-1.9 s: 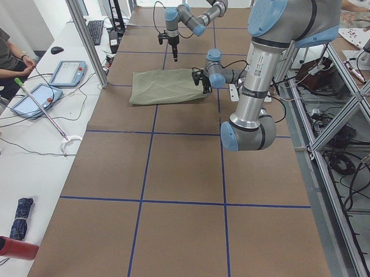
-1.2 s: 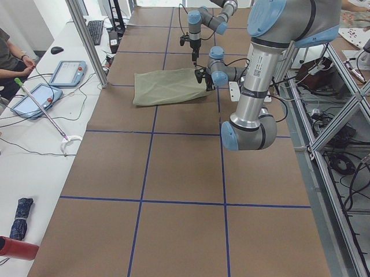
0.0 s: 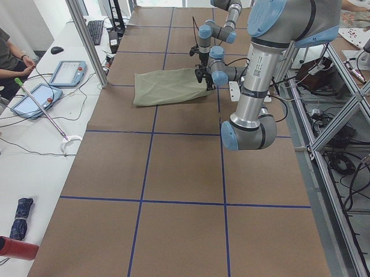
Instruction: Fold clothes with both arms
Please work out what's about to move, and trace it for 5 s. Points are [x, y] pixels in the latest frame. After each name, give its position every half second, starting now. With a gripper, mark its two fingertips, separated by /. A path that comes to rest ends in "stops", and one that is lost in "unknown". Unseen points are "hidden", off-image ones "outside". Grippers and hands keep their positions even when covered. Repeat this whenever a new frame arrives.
olive green garment: [171, 87] [171, 87] [171, 87] [173, 86] [177, 86] [180, 86] [183, 86] [185, 87] [182, 88] [178, 89] [176, 89]
robot's left gripper: [208, 90]/[208, 90] [208, 90]/[208, 90] [208, 90]/[208, 90] [209, 90]/[209, 90] [210, 88]/[210, 88] [219, 84]/[219, 84] [225, 78]/[224, 77] [205, 80]/[205, 79] [187, 84]/[187, 84] [175, 86]/[175, 86] [168, 87]/[167, 87]
robot's right gripper: [202, 76]/[207, 69] [203, 77]/[207, 70] [205, 76]/[206, 73] [205, 75]/[206, 75] [205, 73]/[206, 72] [212, 66]/[213, 66] [217, 61]/[217, 61] [197, 62]/[197, 62] [181, 68]/[182, 68] [175, 70]/[175, 70] [168, 71]/[169, 70]

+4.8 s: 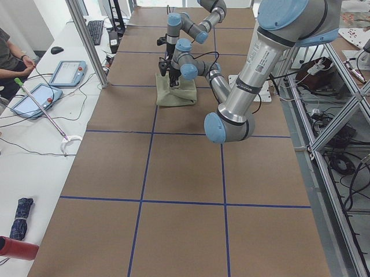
robot's left gripper: [171, 87]/[171, 86] [158, 94]/[157, 89] [149, 100]/[147, 89] [140, 110]/[141, 98] [131, 123]/[134, 110] [127, 127]/[130, 114] [126, 127]/[129, 114] [126, 126]/[129, 113] [125, 124]/[128, 111] [124, 123]/[128, 110] [117, 135]/[124, 121]
robot's right gripper: [171, 70]/[172, 70] [159, 74]/[162, 72] [151, 71]/[159, 67] [160, 73]/[167, 68] [175, 81]/[178, 73] [178, 86]/[179, 78] [171, 91]/[172, 82] [159, 92]/[161, 83] [152, 89]/[154, 81] [144, 72]/[146, 64] [147, 43]/[147, 37]

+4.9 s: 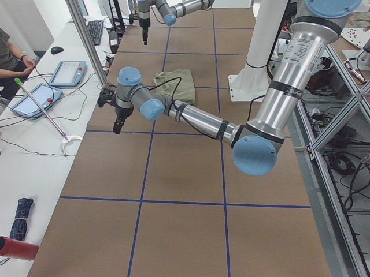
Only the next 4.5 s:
robot's left gripper: [118, 133]/[125, 119] [107, 165]/[120, 151] [116, 184]/[131, 169] [125, 196]/[139, 180] [142, 196]/[151, 177] [159, 197]/[165, 177] stops
robot's right gripper: [146, 47]/[147, 40] [157, 21]/[156, 15] [171, 8]/[169, 2] [177, 5]/outside [181, 3]/outside [185, 3]/outside [187, 2]/outside [186, 4]/[188, 0] stops

